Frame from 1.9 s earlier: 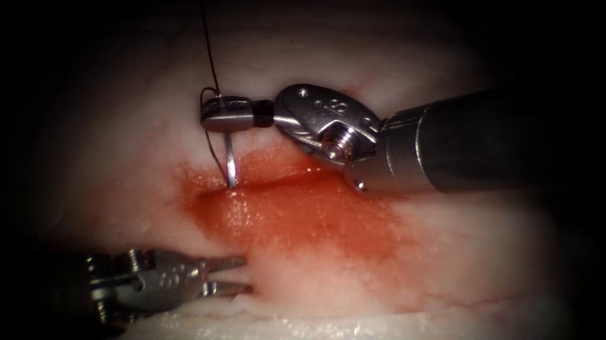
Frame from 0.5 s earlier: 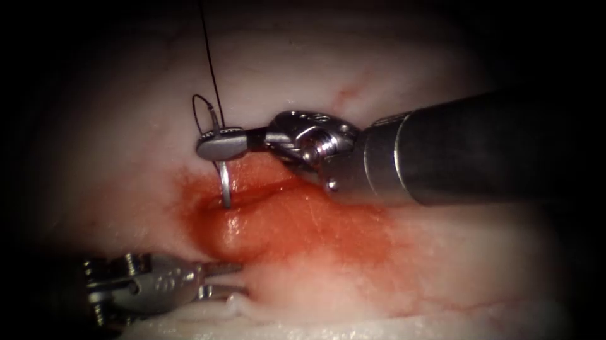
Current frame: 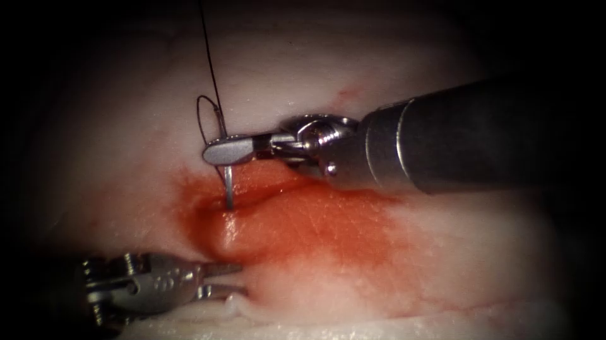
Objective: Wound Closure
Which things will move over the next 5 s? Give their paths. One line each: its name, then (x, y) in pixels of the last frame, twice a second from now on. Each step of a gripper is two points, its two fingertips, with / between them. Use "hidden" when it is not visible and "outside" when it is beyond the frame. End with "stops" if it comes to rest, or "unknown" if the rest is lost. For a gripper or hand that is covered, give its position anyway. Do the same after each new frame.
curved suture needle: (226, 165) (219, 183) (222, 185) (230, 182) (241, 176) (241, 182) (238, 191) (230, 206) (202, 221) (156, 232) (123, 240)
black suture thread: (212, 97) (214, 99) (213, 98) (215, 98) (219, 99) (216, 110) (216, 116) (218, 115) (221, 119) (223, 122) (222, 124)
left gripper: (242, 267)/(247, 292) (241, 266)/(244, 290) (228, 266)/(233, 289) (231, 239)/(238, 276) (242, 195)/(254, 255) (256, 210)/(260, 246) (261, 219)/(261, 237) (254, 216)/(252, 231) (225, 212)/(219, 225) (180, 212)/(172, 225) (146, 222)/(138, 237)
right gripper: (206, 145)/(204, 156) (198, 176)/(195, 184) (200, 152)/(197, 164) (238, 129)/(237, 144) (300, 107)/(301, 124) (304, 114)/(306, 134) (302, 134)/(306, 161) (291, 173)/(300, 214) (270, 192)/(275, 245) (245, 198)/(244, 253) (236, 204)/(232, 243)

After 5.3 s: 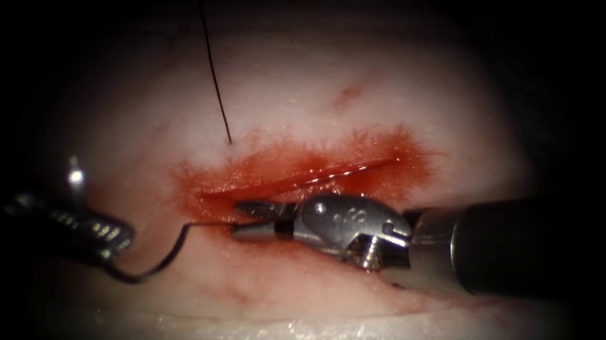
curved suture needle: (110, 246) (116, 244) (123, 243) (133, 252) (143, 290) (96, 297) (43, 204) (34, 167) (35, 162) (51, 214) (31, 185)
black suture thread: (222, 125) (218, 131) (217, 136) (218, 142) (220, 170) (210, 191) (190, 165) (185, 152) (183, 148) (192, 199) (176, 206)
left gripper: (132, 231)/(123, 246) (123, 249)/(114, 280) (121, 259)/(113, 299) (130, 271)/(124, 303) (138, 334)/(132, 339) outside outside outside outside (40, 264)/(36, 276) outside
right gripper: (236, 208)/(231, 231) (229, 202)/(225, 243) (219, 203)/(215, 241) (206, 224)/(203, 237) (209, 288)/(206, 301) (187, 297)/(208, 314) (230, 235)/(236, 299) (230, 205)/(231, 270) (223, 208)/(221, 230) (234, 314)/(232, 316) (237, 303)/(242, 339)

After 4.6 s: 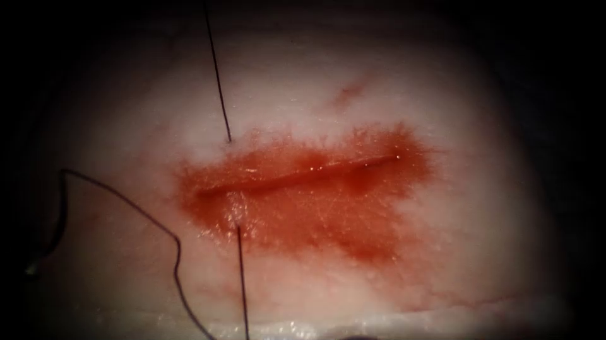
curved suture needle: (55, 228) (25, 174) (33, 154) (34, 143) (42, 136) (50, 124) stops
black suture thread: (194, 212) (171, 204) (167, 190) (164, 183) (180, 202) (182, 228) (174, 226) (174, 225) (187, 222) stops
left gripper: (40, 264)/(36, 276) outside outside outside (31, 148)/(28, 156) (49, 132)/(46, 141) (41, 132)/(39, 140) (38, 132)/(36, 140) (43, 133)/(40, 141) stops
right gripper: (237, 339)/(235, 339) (237, 294)/(243, 339) (228, 227)/(232, 287) (230, 216)/(229, 228) (254, 288)/(252, 301) outside outside (236, 210)/(245, 280) outside outside (241, 292)/(258, 339)

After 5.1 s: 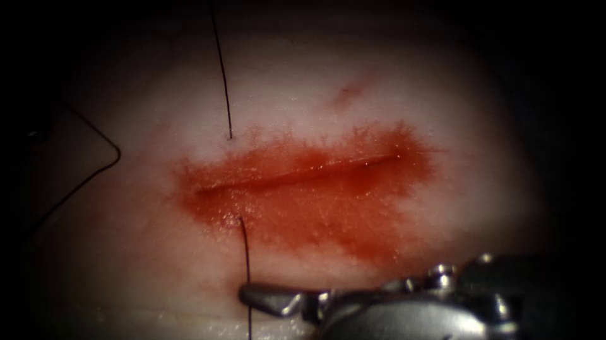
right gripper: (241, 292)/(258, 339) (234, 231)/(247, 287) (236, 209)/(243, 251) (245, 231)/(246, 244) outside (259, 277)/(279, 339) (252, 196)/(267, 262) (229, 193)/(242, 253) (247, 255)/(251, 277) outside (281, 327)/(299, 339)

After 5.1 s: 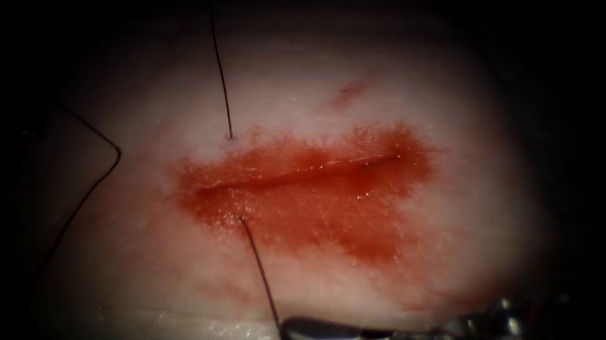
black suture thread: (192, 227) (194, 227) (195, 227) (194, 227) (192, 229) (194, 229) (197, 229) (205, 229) (213, 229) (210, 229) (200, 231)
right gripper: (281, 327)/(299, 339) (253, 250)/(269, 287) (231, 196)/(241, 238) outside outside outside (234, 222)/(252, 290) (231, 189)/(244, 251) (248, 202)/(253, 234) outside outside

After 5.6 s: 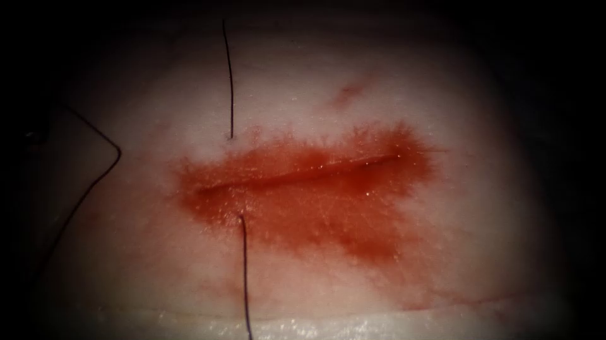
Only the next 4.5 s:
black suture thread: (187, 232) (196, 232) (201, 233) (203, 234) (205, 235) (215, 236) (231, 238) (239, 239) stops
right gripper: outside outside (247, 223)/(257, 280) (255, 245)/(261, 283) (262, 266)/(265, 286) (292, 255)/(297, 285) (337, 223)/(346, 282) (330, 162)/(327, 225) (290, 95)/(267, 146) (262, 81)/(235, 120)

